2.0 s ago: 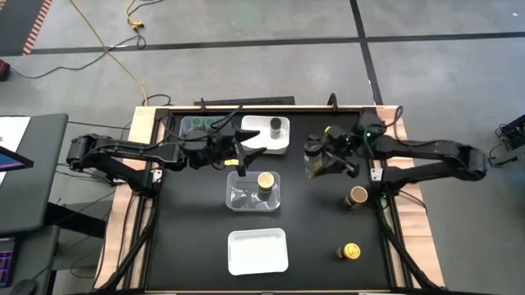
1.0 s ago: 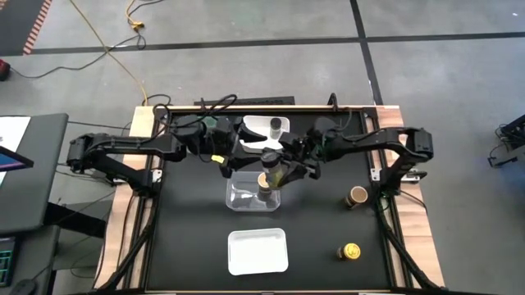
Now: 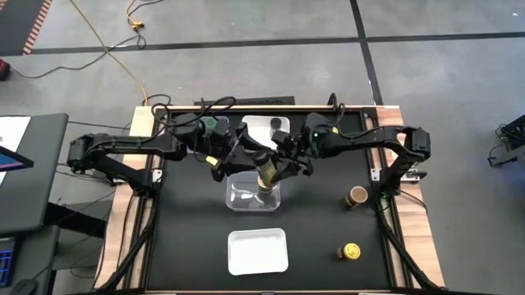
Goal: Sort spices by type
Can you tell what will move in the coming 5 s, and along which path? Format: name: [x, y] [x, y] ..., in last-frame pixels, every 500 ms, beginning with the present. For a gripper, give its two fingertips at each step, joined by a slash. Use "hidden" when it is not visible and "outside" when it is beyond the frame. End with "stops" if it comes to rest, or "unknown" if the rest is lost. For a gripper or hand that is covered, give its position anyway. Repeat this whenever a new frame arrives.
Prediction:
black-capped spice jar: [265, 168] [264, 167] [264, 167] [265, 166] [264, 164] [264, 163] [263, 164] [261, 145] [257, 123] [254, 115] [253, 118]
robot's left gripper: [265, 150]/[255, 167] [268, 154]/[258, 171] [267, 156]/[260, 167] [267, 157]/[261, 168] [268, 156]/[262, 167] [269, 156]/[263, 167] [269, 157]/[264, 167] [269, 139]/[267, 151] [256, 105]/[258, 115] [263, 103]/[264, 113] [255, 109]/[257, 118]
robot's right gripper: [272, 182]/[261, 178] [271, 182]/[261, 178] [271, 181]/[260, 178] [270, 181]/[259, 177] [268, 174]/[258, 169] [267, 175]/[256, 168] [268, 172]/[256, 164] [274, 136]/[267, 137] [285, 132]/[289, 126] [299, 113]/[308, 107] [296, 113]/[308, 107]

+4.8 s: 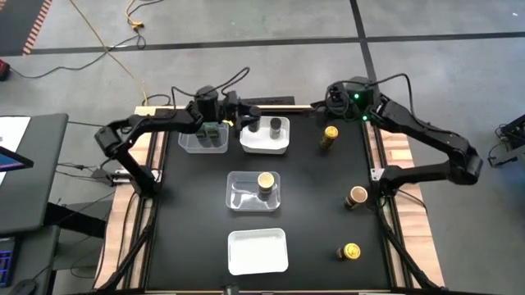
black-capped spice jar: [253, 120] [253, 116] [255, 110] [260, 109] [261, 111] [267, 114] [272, 118] [276, 121] [273, 125] stops
robot's left gripper: [259, 109]/[261, 118] [255, 104]/[256, 114] [254, 97]/[255, 107] [259, 97]/[261, 107] [260, 98]/[261, 108] [261, 99]/[262, 111] [268, 108]/[267, 120] [265, 105]/[262, 121] [269, 115]/[267, 130] [272, 119]/[270, 132] [272, 119]/[270, 130]
robot's right gripper: [299, 113]/[309, 106] [284, 126]/[295, 113] [263, 123]/[273, 107] [252, 120]/[259, 105] [256, 119]/[259, 112] [259, 121]/[262, 113] [278, 121]/[282, 113] [272, 130]/[275, 122] [270, 135]/[272, 126] stops

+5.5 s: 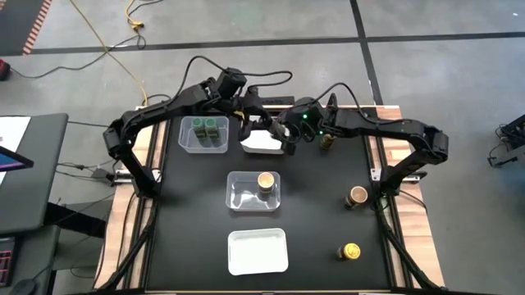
black-capped spice jar: [272, 127] [260, 121] [256, 126] stops
robot's left gripper: [272, 118]/[270, 129] [261, 114]/[261, 123] [257, 120]/[258, 128] [259, 120]/[260, 129] [259, 122]/[260, 131] [259, 121]/[261, 131] [259, 120]/[261, 132] [258, 115]/[261, 128] [255, 104]/[258, 117] [256, 120]/[260, 135] [252, 148]/[256, 163]
robot's right gripper: [271, 138]/[276, 124] [291, 134]/[301, 121] [291, 133]/[302, 122] [291, 133]/[302, 122] [291, 133]/[302, 122] [291, 133]/[302, 122] [291, 133]/[302, 122] [295, 127]/[307, 117] [312, 126]/[326, 118] [344, 158]/[359, 150] [349, 176]/[359, 164]

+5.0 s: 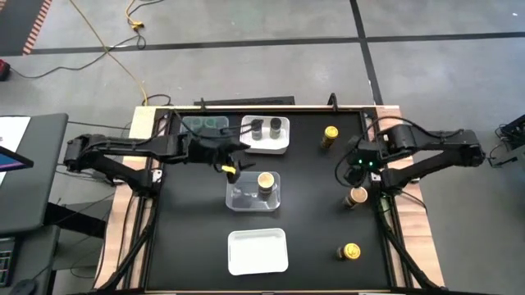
copper-lidded spice jar: [355, 197] [355, 197] [355, 197] hidden hidden [355, 197] [355, 197] [354, 197] [334, 192] [301, 185] [268, 178]
robot's left gripper: [252, 148]/[256, 163] [252, 156]/[256, 172] [252, 156]/[256, 172] [244, 158]/[247, 175] [239, 155]/[240, 173] [239, 149]/[241, 167] [239, 148]/[241, 166] [238, 149]/[240, 167] [226, 145]/[228, 163] [211, 144]/[213, 162] [199, 148]/[201, 165]
robot's right gripper: [349, 176]/[359, 164] [349, 190]/[362, 173] [346, 193]/[366, 187] [349, 199]/[371, 206] [346, 198]/[366, 206] [350, 193]/[369, 203] [349, 193]/[364, 202] [346, 195]/[363, 201] [332, 183]/[347, 188] [285, 154]/[301, 153] [243, 172]/[258, 165]

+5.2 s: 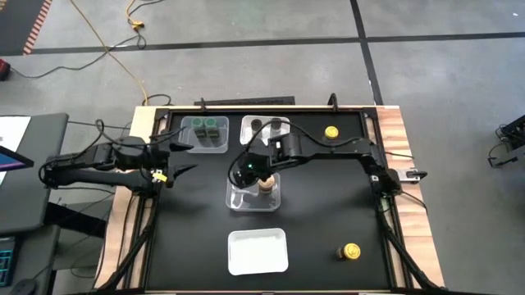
copper-lidded spice jar: [255, 175] [254, 177] [253, 179] [253, 176] [252, 176] [247, 174] [246, 173] [245, 171] [244, 168] [245, 171] [247, 176]
robot's left gripper: [195, 148]/[197, 165] [201, 153]/[203, 169] [228, 166]/[229, 181] [237, 168]/[237, 186] [241, 171]/[241, 188] [241, 166]/[242, 183] [241, 167]/[242, 182] [241, 167]/[242, 182] [241, 166]/[242, 182] [240, 158]/[241, 173] [240, 158]/[241, 170]
robot's right gripper: [244, 178]/[258, 171] [245, 179]/[260, 172] [246, 180]/[260, 171] [251, 179]/[265, 169] [246, 180]/[260, 170] [242, 179]/[254, 169] [240, 179]/[253, 168] [241, 178]/[254, 168] [243, 178]/[259, 164] [269, 168]/[287, 152] [273, 177]/[290, 159]

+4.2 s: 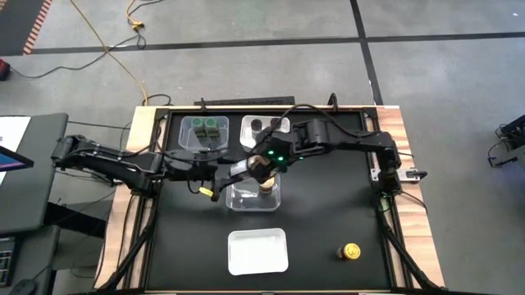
copper-lidded spice jar: [244, 167] [246, 173] [248, 179] [249, 182] [249, 184] [245, 185] [245, 184] [245, 184] [247, 183] [249, 181] [251, 178]
robot's left gripper: [242, 164]/[243, 180] [240, 156]/[241, 170] [240, 158]/[241, 170] [240, 158]/[241, 170] [228, 157]/[229, 169] [212, 161]/[213, 172] stops
robot's right gripper: [253, 172]/[270, 158] [272, 172]/[289, 156] [275, 177]/[291, 159] [273, 178]/[288, 159] [261, 169]/[271, 146] [251, 191]/[253, 169] [251, 185]/[254, 165] [251, 189]/[254, 169] [254, 191]/[256, 172] [251, 188]/[253, 173] [253, 183]/[256, 168]

